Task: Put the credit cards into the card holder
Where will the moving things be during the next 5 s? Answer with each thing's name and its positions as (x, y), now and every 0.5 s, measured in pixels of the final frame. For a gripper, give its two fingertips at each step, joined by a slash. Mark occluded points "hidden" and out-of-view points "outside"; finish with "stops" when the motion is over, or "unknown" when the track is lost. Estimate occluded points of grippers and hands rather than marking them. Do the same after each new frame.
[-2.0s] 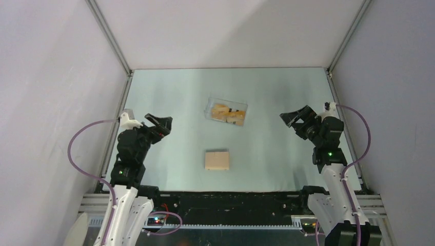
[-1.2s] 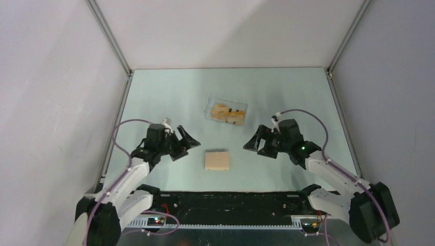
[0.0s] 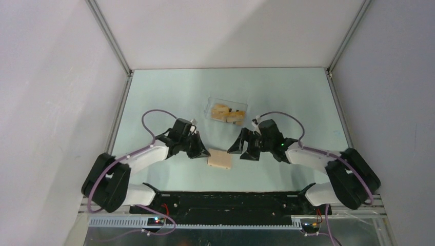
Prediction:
beige card holder: (220, 159) (218, 147) (217, 135) (217, 130) (221, 130) (224, 132) (223, 132) (218, 129) (216, 122) stops
robot's left gripper: (210, 155)/(210, 155) (209, 142)/(209, 142) (210, 133)/(210, 133) (208, 126)/(208, 126) (208, 129)/(208, 129) (208, 131)/(210, 128) (219, 136)/(220, 136) (220, 138)/(220, 138) (210, 124)/(210, 124) (213, 125)/(213, 125) (214, 123)/(214, 123)
robot's right gripper: (228, 151)/(239, 157) (230, 147)/(239, 150) (226, 143)/(231, 146) (226, 134)/(226, 137) (227, 127)/(225, 131) (228, 131)/(228, 131) (230, 132)/(230, 132) (238, 131)/(240, 132) (243, 127)/(248, 134) (231, 114)/(234, 122) (220, 108)/(223, 114)

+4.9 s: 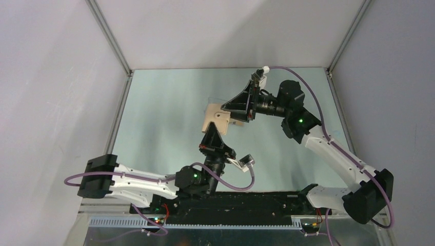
beige card holder: (216, 119) (220, 120) (240, 119) (250, 129) (248, 134) (241, 131) (237, 131) (227, 130) (220, 131) (219, 134) (221, 136)
robot's left gripper: (214, 123)/(214, 123) (217, 125)/(217, 125) (206, 126)/(220, 137) (208, 121)/(228, 132) (228, 140)/(235, 143) (239, 142)/(240, 144) (239, 141)/(239, 141) (221, 137)/(221, 137) (220, 142)/(220, 142) (219, 145)/(219, 145) (220, 146)/(220, 146)
robot's right gripper: (221, 107)/(224, 113) (218, 113)/(218, 113) (239, 111)/(240, 112) (249, 122)/(249, 122) (248, 124)/(248, 124) (239, 123)/(239, 123) (238, 120)/(242, 122) (232, 129)/(245, 129) (221, 132)/(235, 130) (220, 135)/(228, 133) (234, 136)/(235, 135)

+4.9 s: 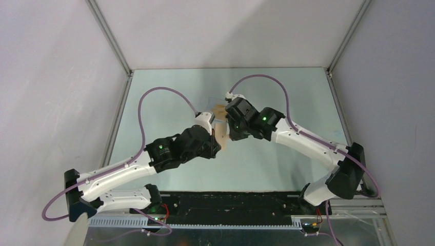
beige card holder: (220, 136) (224, 139) (228, 141) (235, 142) (244, 144) (245, 152) (237, 169) (240, 180) (235, 179) (238, 178) (239, 165)
robot's left gripper: (220, 146)/(220, 146) (221, 148)/(221, 148) (229, 151)/(229, 151) (230, 150)/(230, 150) (216, 145)/(230, 146) (211, 138)/(225, 150) (224, 148)/(225, 172) (242, 155)/(235, 177) (243, 169)/(238, 178) (240, 172)/(240, 172) (238, 148)/(238, 148)
robot's right gripper: (231, 136)/(232, 135) (253, 131)/(261, 131) (241, 135)/(252, 135) (240, 141)/(240, 141) (246, 138)/(246, 138) (248, 147)/(248, 147) (245, 166)/(245, 166) (243, 175)/(243, 175) (243, 172)/(243, 172) (243, 162)/(244, 156) (257, 153)/(262, 142)

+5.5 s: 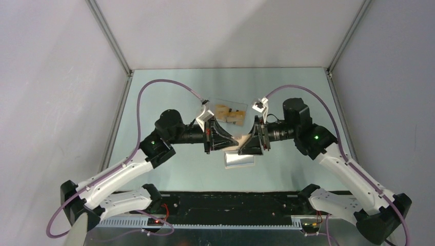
beige card holder: (239, 151) (241, 142) (243, 139) (243, 139) (243, 138) (243, 138) (243, 139) (243, 140) (241, 140) (239, 137) (238, 133)
robot's left gripper: (239, 141)/(239, 141) (212, 125)/(222, 137) (219, 137)/(228, 144) (218, 139)/(226, 145) (216, 137)/(224, 144) (219, 136)/(227, 143) (221, 138)/(228, 145) (224, 139)/(230, 145) (233, 137)/(235, 140) (236, 136)/(236, 136) (231, 131)/(231, 131)
robot's right gripper: (238, 152)/(239, 147) (241, 138)/(241, 138) (242, 134)/(242, 134) (243, 134)/(243, 134) (243, 134)/(243, 134) (243, 134)/(243, 134) (243, 135)/(243, 135) (242, 137)/(242, 137) (240, 138)/(240, 138) (245, 129)/(248, 128) (256, 138)/(258, 135)

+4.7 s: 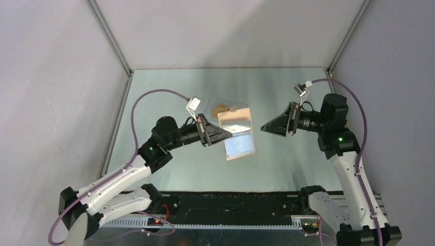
beige card holder: (237, 134) (239, 133) (239, 129) (239, 124) (237, 134) (232, 139) (205, 127) (203, 129) (203, 130) (202, 131) (215, 141)
clear plastic tray: (226, 111) (226, 111) (226, 111) (226, 111) (226, 111) (226, 111) (226, 111) (226, 111) (227, 113) (233, 127) (237, 133)
gold credit card: (220, 111) (220, 111) (220, 111) (220, 111) (220, 111) (220, 111) (220, 111) (220, 111) (221, 114) (226, 129) (229, 135)
gold credit card: hidden hidden hidden hidden (235, 116) (235, 116) (235, 116) (235, 116) (236, 118) (241, 128) (245, 133)
robot's left gripper: (232, 133)/(232, 133) (234, 132)/(234, 132) (230, 136)/(233, 140) (234, 141)/(234, 141) (235, 149)/(235, 149) (230, 145)/(230, 145) (208, 137)/(208, 137) (207, 139)/(207, 139) (207, 141)/(207, 141) (206, 141)/(206, 141) (207, 150)/(207, 150)
robot's right gripper: (261, 127)/(265, 125) (245, 134)/(245, 131) (238, 125)/(238, 125) (238, 119)/(238, 120) (240, 119)/(244, 122) (237, 129)/(242, 131) (243, 117)/(254, 120) (244, 109)/(250, 110) (246, 114)/(247, 114) (254, 124)/(254, 124) (254, 125)/(267, 124)

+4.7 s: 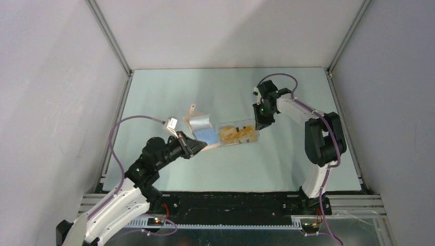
beige card holder: (202, 132) (224, 147) (246, 163) (248, 172) stops
gold credit card: (245, 133) (245, 133) (245, 133) (245, 133) (245, 133) (245, 133) (245, 133) (243, 134) (240, 134) (237, 135) (233, 136)
robot's left gripper: (206, 143)/(206, 143) (213, 156)/(213, 156) (240, 173)/(240, 173) (241, 180)/(245, 182) (228, 163)/(239, 168) (204, 141)/(219, 142) (203, 135)/(213, 131) (216, 125)/(222, 123) (220, 132)/(221, 131) (222, 135)/(222, 135) (225, 136)/(225, 136)
robot's right gripper: (257, 129)/(259, 129) (255, 120)/(268, 120) (263, 125)/(275, 128) (266, 130)/(278, 134) (264, 131)/(276, 135) (249, 129)/(261, 131) (233, 120)/(242, 121) (234, 127)/(242, 128) (234, 130)/(243, 131) (235, 133)/(243, 134) (232, 132)/(240, 134)

